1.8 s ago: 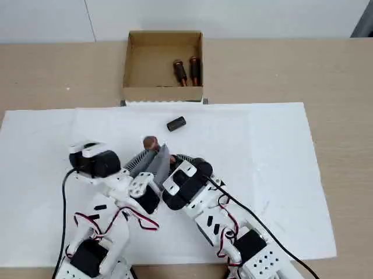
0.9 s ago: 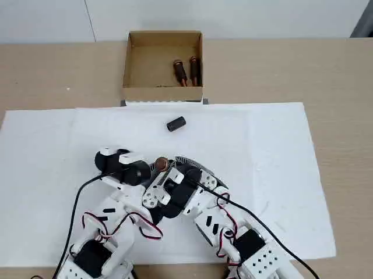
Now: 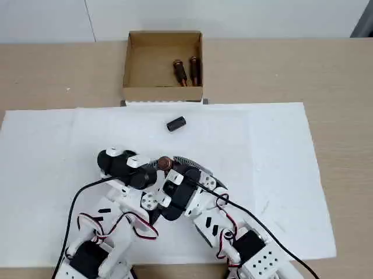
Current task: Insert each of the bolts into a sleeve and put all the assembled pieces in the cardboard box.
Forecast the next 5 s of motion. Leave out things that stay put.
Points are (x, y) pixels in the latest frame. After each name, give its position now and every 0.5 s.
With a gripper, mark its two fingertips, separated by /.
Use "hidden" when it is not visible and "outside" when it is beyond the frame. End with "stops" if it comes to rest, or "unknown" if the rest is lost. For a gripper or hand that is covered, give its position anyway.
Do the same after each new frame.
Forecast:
copper bolt: (174, 172) (175, 173) (175, 173) hidden hidden (210, 60) hidden hidden (175, 78) stops
black sleeve: (174, 170) (174, 170) (174, 170) hidden hidden (210, 59) hidden hidden (173, 77) stops
left gripper: (165, 160)/(176, 164) (144, 150)/(169, 158) (124, 142)/(138, 145) (105, 154)/(113, 155) stops
right gripper: (166, 166)/(174, 157) (166, 166)/(174, 157) (174, 164)/(182, 155) (207, 144)/(217, 139) (213, 93)/(224, 90) (193, 59)/(205, 54) (171, 67)/(181, 62) (167, 75)/(178, 68) (169, 80)/(183, 72) (173, 100)/(185, 89) (175, 124)/(181, 108)

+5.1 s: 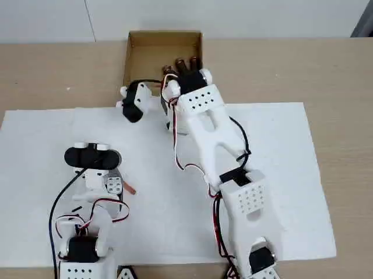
left gripper: (108, 155)/(115, 156) (108, 155)/(115, 156) (108, 155)/(115, 156) (108, 155)/(115, 156) (108, 155)/(115, 156) (103, 155)/(110, 156) (92, 156)/(100, 156) (81, 157)/(89, 156) (76, 166)/(90, 160) (90, 175)/(106, 166) (102, 182)/(119, 172)
right gripper: (175, 128)/(180, 112) (176, 130)/(177, 115) (177, 130)/(176, 117) (176, 122)/(177, 110) (187, 107)/(192, 97) (212, 108)/(220, 100) (244, 135)/(254, 130) (252, 176)/(263, 174) (270, 180)/(283, 181) stops

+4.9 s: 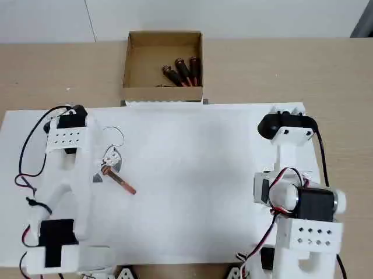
copper bolt: (119, 180) (119, 180) (115, 182) (115, 173) (115, 150) (110, 139) (122, 139) (145, 142) (165, 143) (170, 143) (171, 144)
black sleeve: hidden hidden hidden hidden (277, 168) (277, 173) hidden (196, 165) (192, 169) (190, 164) (189, 162)
left gripper: (101, 181)/(118, 171) (104, 183)/(121, 173) (104, 179)/(114, 174) (106, 165)/(113, 162) (106, 141)/(115, 140) (102, 131)/(112, 133) (112, 130)/(122, 131) (134, 136)/(143, 135) (154, 137)/(163, 136) (158, 137)/(167, 136) (158, 137)/(167, 136)
right gripper: (272, 180)/(284, 181) (272, 180)/(284, 180) (272, 179)/(284, 179) (271, 173)/(284, 174) (269, 166)/(283, 166) (258, 168)/(271, 166) (225, 168)/(237, 164) (190, 167)/(200, 160) (186, 171)/(196, 163) (184, 166)/(194, 157) (182, 163)/(192, 154)

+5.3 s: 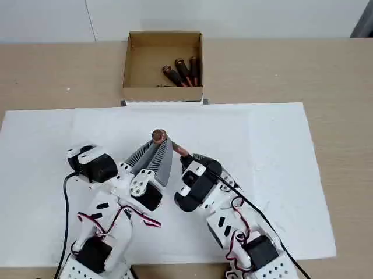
copper bolt: (171, 144) (177, 147) (180, 151) (188, 158) (199, 156) (219, 149) (235, 149) (240, 128) hidden hidden hidden
black sleeve: (189, 162) (193, 158) (193, 157) (191, 156) (199, 154) (218, 146) (234, 147) (238, 126) hidden hidden hidden
left gripper: (158, 137)/(167, 136) (164, 140)/(174, 139) (168, 145)/(178, 144) (172, 151)/(184, 152) (162, 151)/(179, 156) (126, 148)/(136, 150) (101, 151)/(109, 152) stops
right gripper: (182, 162)/(192, 154) (185, 158)/(195, 150) (185, 157)/(194, 147) (183, 156)/(192, 146) (189, 152)/(199, 143) (208, 145)/(220, 138) (224, 146)/(237, 142) (222, 121)/(236, 116) (196, 99)/(210, 91) (171, 77)/(185, 65) (160, 62)/(173, 48)

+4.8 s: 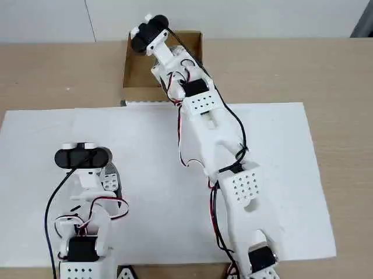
right gripper: (156, 65)/(170, 50) (165, 57)/(179, 45) (173, 50)/(187, 40) (192, 42)/(204, 35) (258, 51)/(273, 51) (271, 109)/(283, 110) (263, 148)/(273, 147) (257, 162)/(265, 161) (255, 165)/(262, 164) stops

